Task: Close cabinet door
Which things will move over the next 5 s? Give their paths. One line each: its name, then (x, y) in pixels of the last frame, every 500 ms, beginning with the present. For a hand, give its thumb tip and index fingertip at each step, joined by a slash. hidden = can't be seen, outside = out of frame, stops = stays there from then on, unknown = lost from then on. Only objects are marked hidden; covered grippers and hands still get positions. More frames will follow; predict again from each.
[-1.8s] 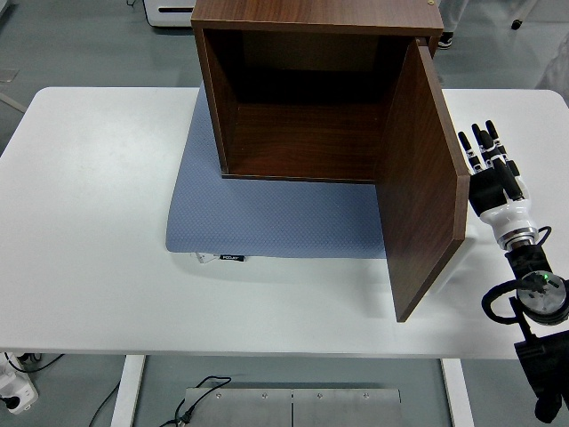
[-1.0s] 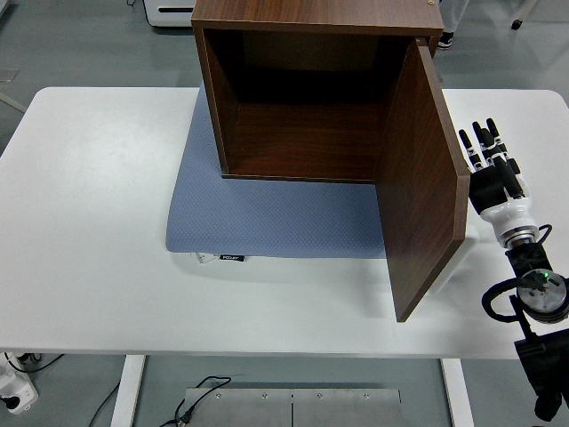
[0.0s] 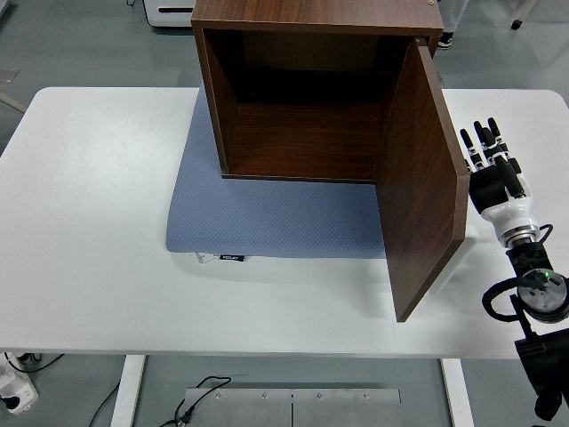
black and white robot hand: (485, 129)/(491, 119) (486, 128)/(491, 118) (491, 129)/(497, 117) (503, 139)/(509, 122) (520, 163)/(526, 134) (539, 195)/(542, 154) (549, 228)/(548, 178) (537, 247)/(534, 193) (505, 264)/(502, 207) (472, 276)/(468, 214) (455, 275)/(451, 212)

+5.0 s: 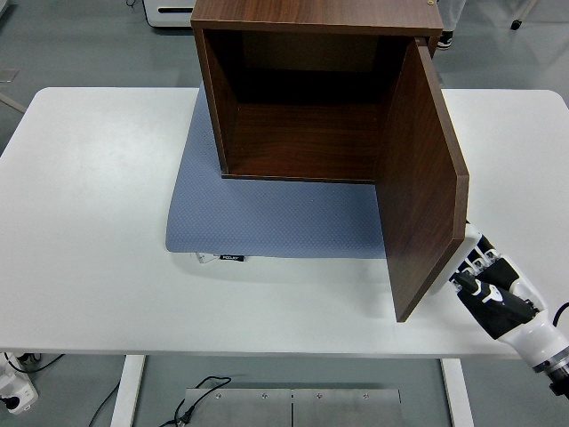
brown wooden cabinet door with white handle: (421, 185) (407, 184) (383, 179) (360, 168) (346, 157) (334, 146) (324, 133) (319, 126) (317, 120) (315, 115) (315, 111)
black and white robot hand: (455, 275)/(451, 212) (427, 275)/(422, 207) (403, 270)/(395, 204) (378, 262)/(367, 195) (363, 252)/(351, 184) (345, 241)/(332, 173) (326, 226)/(311, 159) (307, 214)/(293, 149) (293, 202)/(279, 139) (287, 186)/(272, 127) (285, 173)/(272, 118)

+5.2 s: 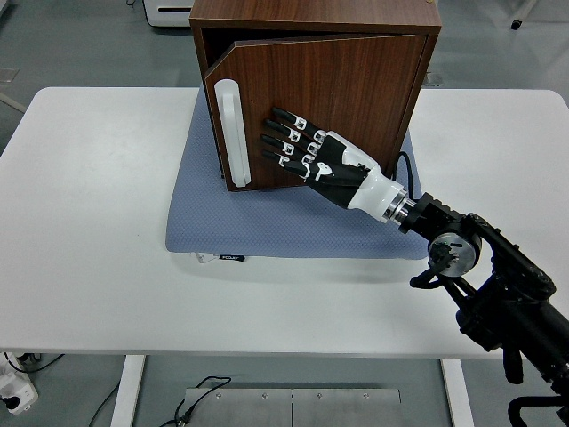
black and white robot hand: (284, 165)/(273, 110) (284, 149)/(273, 95) (291, 129)/(278, 78) (299, 119)/(296, 83) (292, 125)/(281, 74) (286, 136)/(273, 78) (314, 147)/(300, 85) (387, 157)/(374, 91) (444, 165)/(436, 104) (516, 157)/(519, 109) (506, 148)/(510, 114)

